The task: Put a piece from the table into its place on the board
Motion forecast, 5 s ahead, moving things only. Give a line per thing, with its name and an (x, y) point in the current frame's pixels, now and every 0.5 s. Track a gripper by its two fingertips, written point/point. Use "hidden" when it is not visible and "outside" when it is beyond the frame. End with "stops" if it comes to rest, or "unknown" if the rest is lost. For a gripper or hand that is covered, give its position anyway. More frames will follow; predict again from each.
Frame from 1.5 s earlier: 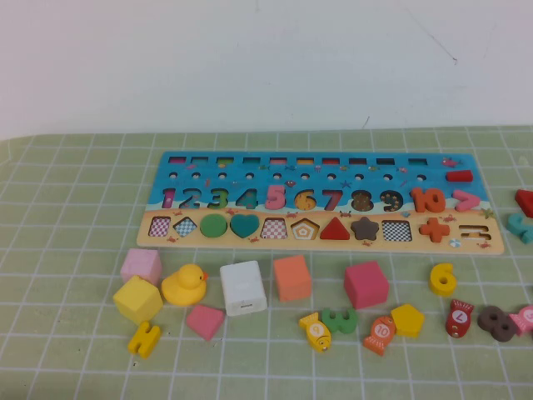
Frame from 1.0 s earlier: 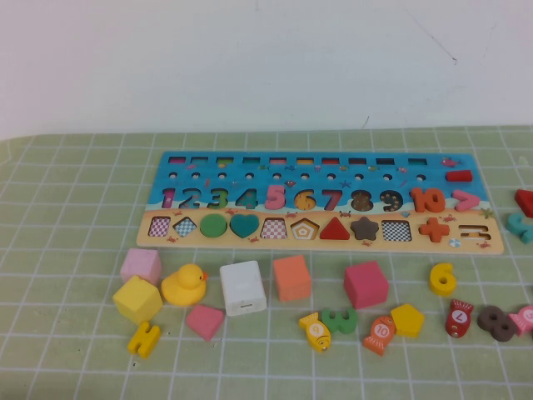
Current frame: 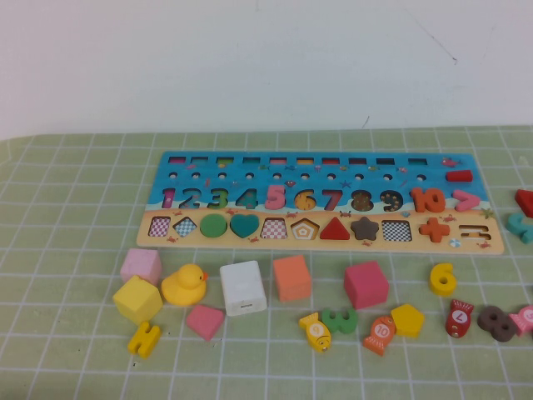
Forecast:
robot's right gripper: outside outside outside outside outside (496, 240)/(516, 241) (419, 258)/(457, 254) (424, 269)/(462, 267) (427, 267)/(462, 266) (422, 259)/(456, 258) (423, 261)/(458, 260)

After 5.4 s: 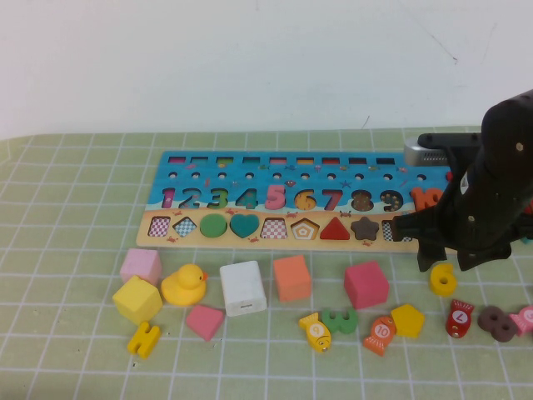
yellow number 6: (443, 279) (443, 279) (443, 281) (427, 257) (359, 211) (306, 186) (306, 196) stops
robot's right gripper: (424, 261)/(458, 261) (423, 267)/(457, 266) (426, 277)/(451, 275) (424, 270)/(447, 267) (325, 186)/(345, 186) (292, 184)/(311, 183) (294, 191)/(312, 189) (293, 194)/(312, 191) (294, 194)/(316, 191) (302, 193)/(331, 187) (337, 48)/(338, 48)

